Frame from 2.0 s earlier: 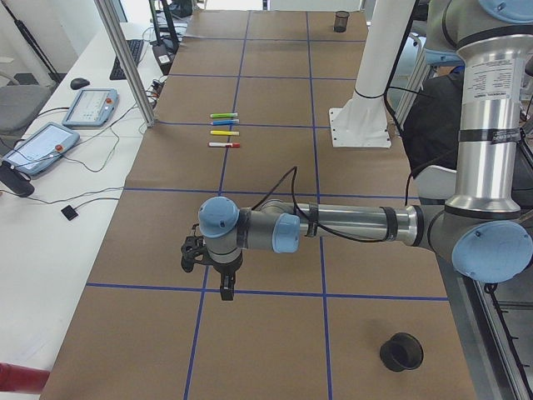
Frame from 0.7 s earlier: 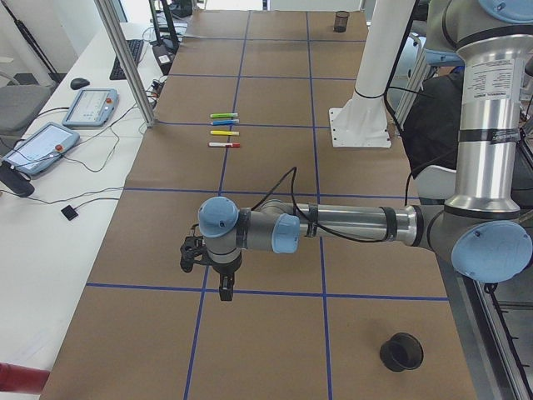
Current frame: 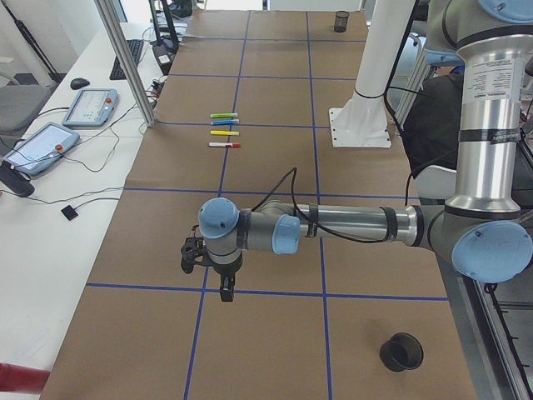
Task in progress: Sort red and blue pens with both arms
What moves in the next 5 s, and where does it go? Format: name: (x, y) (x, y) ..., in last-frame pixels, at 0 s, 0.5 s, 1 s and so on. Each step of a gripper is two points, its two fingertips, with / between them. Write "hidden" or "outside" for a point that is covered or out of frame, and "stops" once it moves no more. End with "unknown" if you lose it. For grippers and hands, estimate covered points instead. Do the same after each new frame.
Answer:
robot's left gripper: (229, 296)/(232, 266) (228, 294)/(231, 264) (225, 291)/(229, 261) (199, 263)/(207, 235) (188, 231)/(201, 209) (189, 194)/(202, 177) (194, 162)/(204, 146) (216, 148)/(222, 133) (225, 146)/(230, 132) (229, 149)/(233, 138) (232, 149)/(234, 142)
robot's right gripper: (267, 10)/(270, 3) (266, 9)/(270, 3) (265, 9)/(268, 2) (258, 12)/(260, 6) (250, 20)/(250, 14) (247, 28)/(245, 21) (246, 44)/(244, 38) (244, 60)/(242, 53) (243, 68)/(242, 60) stops

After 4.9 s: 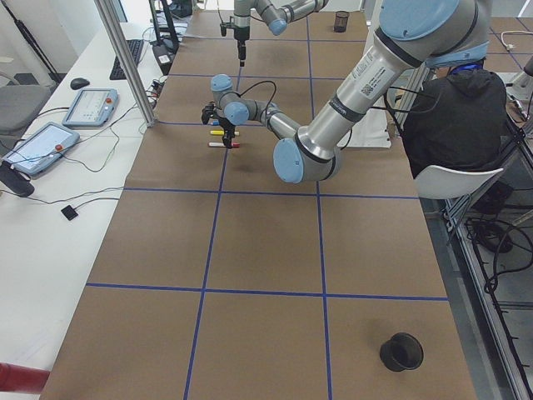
white marker with red cap: (224, 145) (224, 145) (224, 144) (223, 141) (216, 140) (207, 141) (203, 143) (200, 145) stops
robot's left gripper: (232, 149)/(234, 141) (233, 149)/(235, 143) (235, 148)/(236, 143) (235, 145)/(236, 142) (225, 144)/(226, 142) (220, 144)/(220, 141) (216, 146)/(216, 144) (213, 151)/(214, 148) stops
robot's right gripper: (243, 69)/(241, 61) (243, 69)/(241, 61) (243, 69)/(241, 61) (243, 69)/(241, 61) (240, 72)/(239, 65) (232, 91)/(230, 82) (226, 110)/(226, 100) (229, 118)/(229, 108) (230, 120)/(230, 111) (233, 124)/(233, 116) (234, 127)/(234, 121)

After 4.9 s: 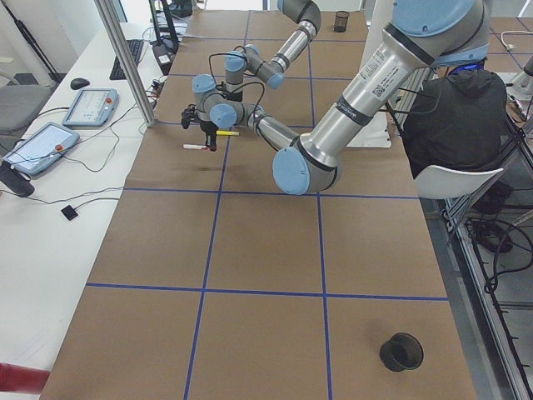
white marker with red cap: (199, 148) (199, 148) (198, 149) (185, 160) (172, 171) (159, 206) (147, 244) (153, 277) (222, 297) (292, 316) hidden
blue marker: hidden hidden hidden hidden (212, 75) (220, 54) (228, 31) (240, 12) (264, 8) (288, 4) (304, 2)
robot's left gripper: (213, 151)/(214, 148) (213, 151)/(213, 148) (213, 152)/(213, 149) (208, 158)/(208, 155) (184, 178)/(185, 175) (156, 204)/(158, 201) (144, 247)/(147, 243) (179, 297)/(182, 292) (254, 323)/(255, 317) (317, 325)/(315, 319) (373, 310)/(368, 304)
robot's right gripper: (234, 126)/(234, 120) (234, 126)/(234, 123) (229, 120)/(229, 118) (225, 103)/(225, 101) (223, 74)/(223, 72) (222, 41)/(222, 39) (234, 18)/(233, 16) (258, 13)/(258, 11) (290, 7)/(290, 5) (305, 2)/(305, 1) outside

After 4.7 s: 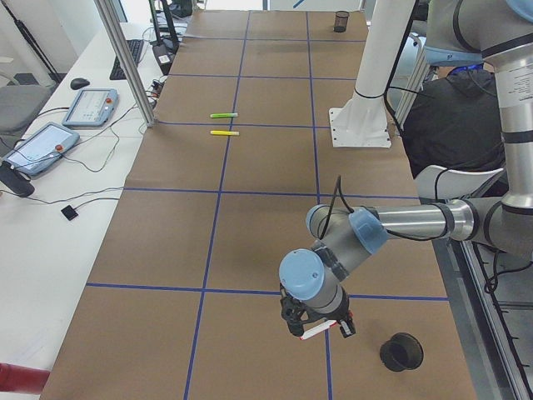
blue marker: (300, 3) (308, 1) (316, 0) (317, 0) (317, 0) (317, 0) (317, 0) (318, 0) (319, 1) (324, 1) (333, 2)
robot's left gripper: (348, 319)/(345, 313) (386, 305)/(381, 300) (403, 306)/(398, 301) (416, 306)/(410, 303) (421, 307)/(414, 304) (424, 310)/(418, 307) (426, 314)/(420, 311) (426, 319)/(414, 314) (421, 329)/(388, 313) (404, 331)/(370, 314) (382, 333)/(349, 313)
robot's right gripper: (311, 1)/(311, 0) outside outside outside outside outside outside outside outside outside outside

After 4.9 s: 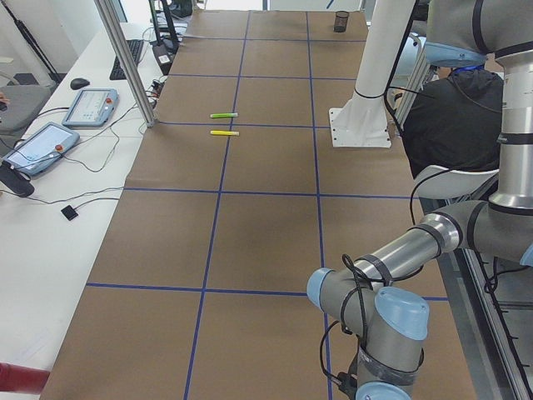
blue marker: (331, 2) (337, 3) (343, 5) (346, 8) (343, 15) (341, 21) stops
robot's left gripper: (386, 333)/(352, 313) (379, 331)/(345, 310) (378, 328)/(344, 307) (377, 328)/(344, 307) (377, 328)/(344, 306) (356, 329)/(324, 303) (297, 316)/(274, 284) (236, 299)/(225, 266) (211, 271)/(211, 242) (199, 258)/(206, 231) (197, 264)/(201, 235)
robot's right gripper: outside outside (353, 3)/(354, 2) (353, 6)/(355, 5) (347, 7)/(352, 5) (329, 1)/outside outside outside (261, 4)/outside (251, 11)/(251, 4) (247, 10)/(249, 5)

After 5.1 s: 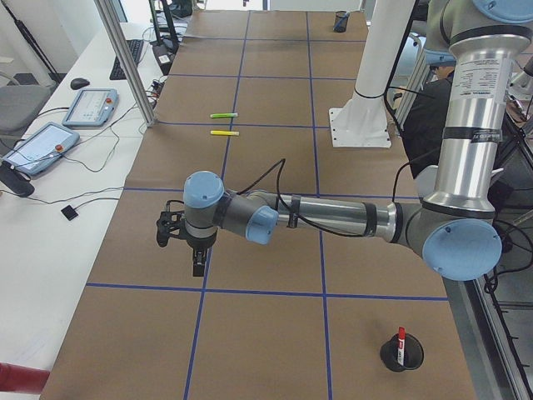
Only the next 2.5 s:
robot's left gripper: (198, 272)/(201, 243) (203, 281)/(206, 253) (206, 290)/(212, 262) (213, 289)/(218, 261) (218, 284)/(222, 256) (218, 285)/(222, 256)
robot's right gripper: (247, 10)/(250, 5) (249, 11)/(252, 6) (253, 13)/(257, 7) stops

